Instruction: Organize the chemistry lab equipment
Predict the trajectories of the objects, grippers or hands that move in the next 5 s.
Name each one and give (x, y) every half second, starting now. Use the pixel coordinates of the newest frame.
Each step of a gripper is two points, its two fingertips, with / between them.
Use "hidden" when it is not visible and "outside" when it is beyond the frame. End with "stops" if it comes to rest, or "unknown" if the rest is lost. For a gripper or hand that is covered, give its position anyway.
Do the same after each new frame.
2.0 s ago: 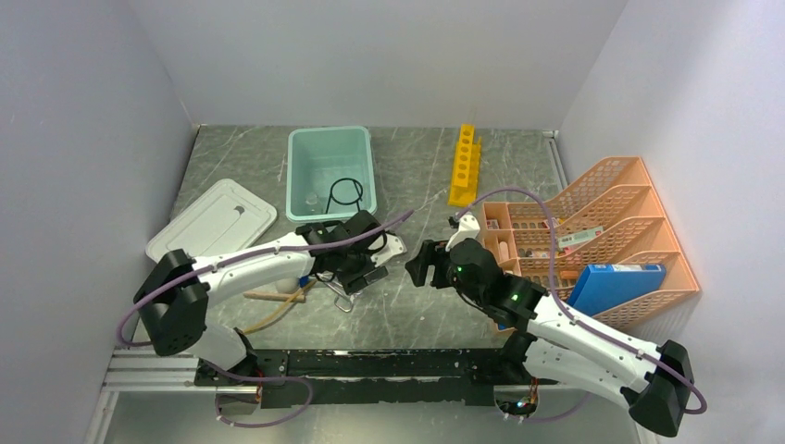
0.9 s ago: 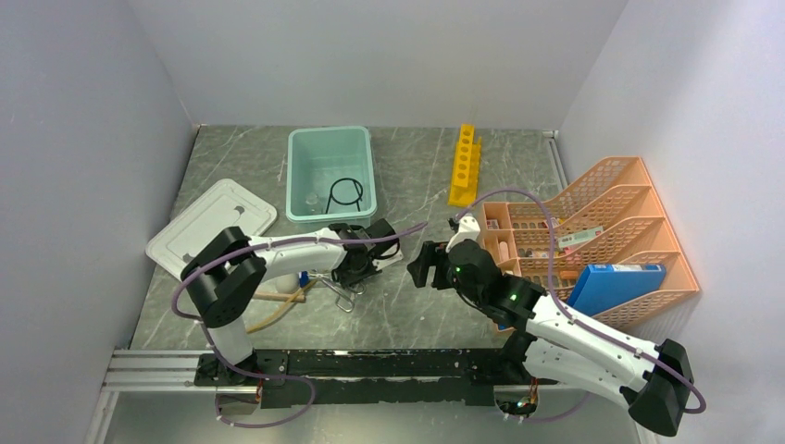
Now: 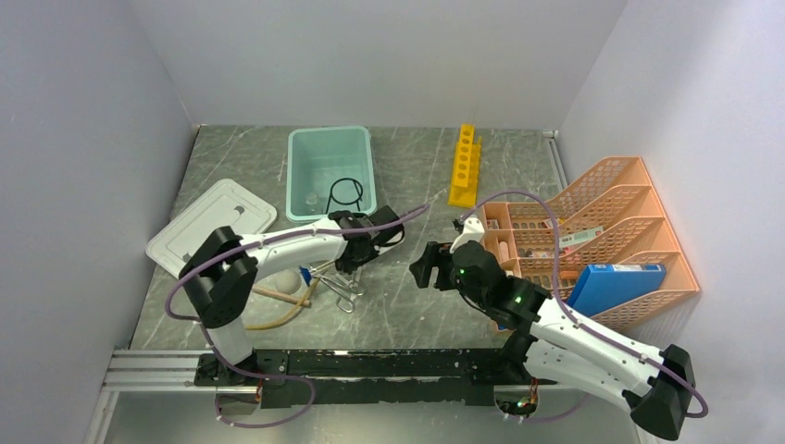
graduated cylinder with blue base: (332, 262) (337, 252) (340, 216) (329, 183) (322, 185) (321, 195) (318, 199) (317, 199) (312, 201) (304, 206) (303, 206)
robot's left gripper: (340, 256)/(343, 262) (348, 244)/(352, 249) (361, 200)/(366, 204) (338, 158)/(344, 160) (324, 164)/(330, 164) (323, 181)/(329, 180) (322, 195)/(327, 194) (321, 198)/(331, 197) (314, 194)/(338, 191) (310, 175)/(334, 173) (310, 161)/(331, 161)
robot's right gripper: (412, 265)/(438, 263) (420, 261)/(447, 260) (428, 258)/(455, 259) (426, 260)/(453, 261) (425, 263)/(451, 264) (424, 265)/(450, 266) (423, 265)/(449, 266) (422, 265)/(449, 266) (421, 266)/(449, 267) (420, 267)/(448, 268) (404, 256)/(431, 253)

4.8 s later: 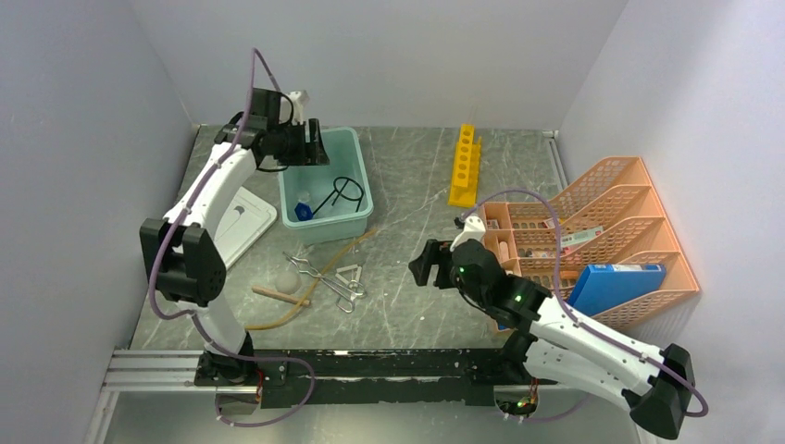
robot's left gripper: (308, 163)/(329, 162) (322, 171)/(340, 170) (333, 187)/(343, 187) (329, 197)/(333, 197) (325, 201)/(327, 201) (324, 202)/(336, 202) (318, 186)/(337, 186) (293, 166)/(317, 168) (290, 184)/(314, 188) (288, 187)/(312, 192) (293, 191)/(316, 197)
robot's right gripper: (411, 263)/(439, 262) (400, 252)/(427, 249) (404, 254)/(431, 250) (404, 256)/(430, 253) (403, 258)/(428, 255) (404, 260)/(430, 257) (400, 262)/(427, 257) (371, 274)/(392, 260) (358, 270)/(371, 261) (358, 274)/(371, 271) (355, 275)/(368, 275)

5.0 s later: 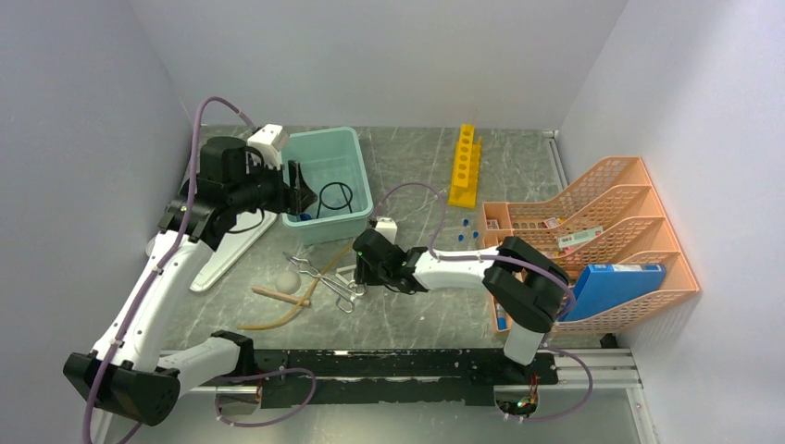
white clay triangle: (350, 276) (350, 276) (350, 276) (369, 273) (386, 263) (370, 226) (354, 189) (338, 163) (321, 159) (325, 169) (334, 181)
robot's left gripper: (293, 191)/(317, 197) (302, 195)/(325, 203) (302, 195)/(327, 204) (302, 195)/(328, 205) (302, 195)/(330, 206) (292, 186)/(323, 196) (275, 181)/(309, 190) (273, 183)/(307, 192) (272, 186)/(306, 196) (270, 187)/(305, 196) (268, 193)/(306, 200)
robot's right gripper: (355, 275)/(368, 275) (355, 272)/(365, 272) (358, 272)/(363, 271) (372, 269)/(373, 269) (404, 258)/(405, 258) (404, 236)/(404, 236) (376, 183)/(377, 183) (350, 150)/(350, 150) (331, 150)/(331, 150) (335, 162)/(335, 162) (332, 165)/(342, 164)

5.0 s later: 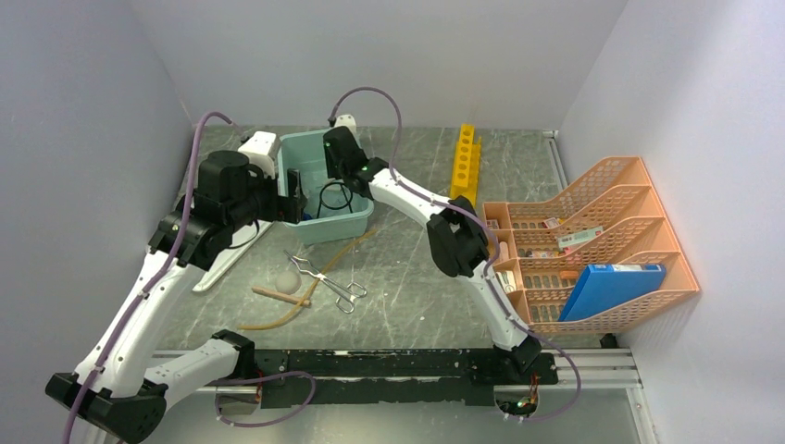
metal crucible tongs: (329, 283) (329, 283) (329, 283) (329, 283) (329, 283) (329, 283) (329, 283) (328, 282) (331, 282) (342, 287) (354, 280)
robot's right gripper: (332, 165)/(342, 164) (344, 145)/(356, 143) (360, 191)/(373, 187) (358, 259)/(370, 247) (341, 292)/(351, 273) (319, 281)/(330, 262) (306, 278)/(316, 260) (308, 277)/(316, 265) (311, 271)/(312, 270) (323, 271)/(324, 270) (339, 273)/(339, 273)

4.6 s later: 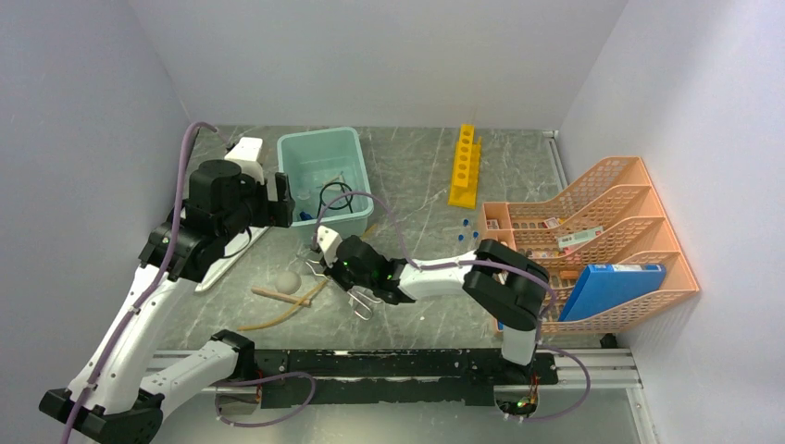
metal crucible tongs: (345, 288) (358, 277) (368, 264) (367, 247) (352, 227) (344, 227) (340, 213) (334, 182) (312, 155) (306, 166) (307, 185)
robot's left gripper: (255, 198)/(294, 202) (260, 196)/(298, 200) (290, 201)/(321, 210) (330, 217)/(346, 235) (343, 223)/(352, 240) (349, 223)/(353, 230) (352, 224)/(352, 224) (344, 187)/(344, 187) (317, 154)/(318, 154) (308, 161)/(309, 161) (312, 175)/(312, 175)
robot's right gripper: (328, 271)/(328, 271) (345, 271)/(345, 271) (364, 245)/(364, 245) (370, 226)/(370, 226) (356, 205)/(356, 205) (348, 206)/(348, 206) (348, 205)/(348, 205) (369, 203)/(385, 200) (397, 219)/(415, 217) (411, 227)/(429, 225) (413, 231)/(431, 230)

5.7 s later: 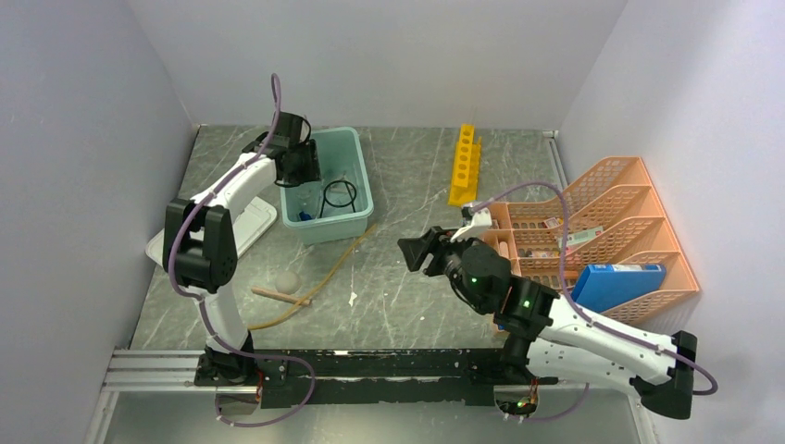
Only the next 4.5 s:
teal plastic bin: (326, 184) (326, 184) (326, 184) (326, 184) (326, 184) (326, 185) (326, 189) (325, 194) (324, 204) (338, 227)
graduated cylinder with blue base: (303, 206) (303, 206) (303, 206) (303, 206) (303, 206) (304, 207) (312, 214) (320, 221) (337, 234) (369, 247)
white clay triangle: (336, 182) (336, 182) (336, 182) (336, 182) (336, 182) (335, 182) (330, 187) (324, 192) (318, 204) (320, 232)
metal crucible tongs: (318, 196) (318, 196) (318, 196) (318, 196) (318, 196) (318, 197) (317, 201) (316, 205) (317, 219) (335, 244)
black ring tripod: (339, 196) (339, 196) (339, 196) (339, 196) (339, 196) (339, 196) (341, 197) (343, 198) (346, 203) (358, 215)
amber rubber tube: (316, 289) (316, 289) (316, 289) (316, 289) (316, 289) (316, 289) (316, 289) (316, 289) (323, 293) (335, 300)
white bin lid: (212, 238) (212, 238) (212, 238) (212, 238) (212, 238) (212, 238) (212, 240) (212, 241) (212, 250) (211, 258)
robot's left gripper: (304, 182)/(320, 179) (295, 165)/(314, 163) (289, 173)/(308, 173) (279, 185)/(300, 187) (271, 184)/(300, 189) stops
robot's right gripper: (401, 239)/(422, 237) (371, 240)/(395, 241) (342, 228)/(365, 236) (324, 225)/(346, 238) (323, 220)/(344, 235) (322, 211)/(341, 227) (331, 212)/(338, 218) (348, 215)/(354, 220) (363, 214)/(369, 217) (387, 216)/(393, 217)

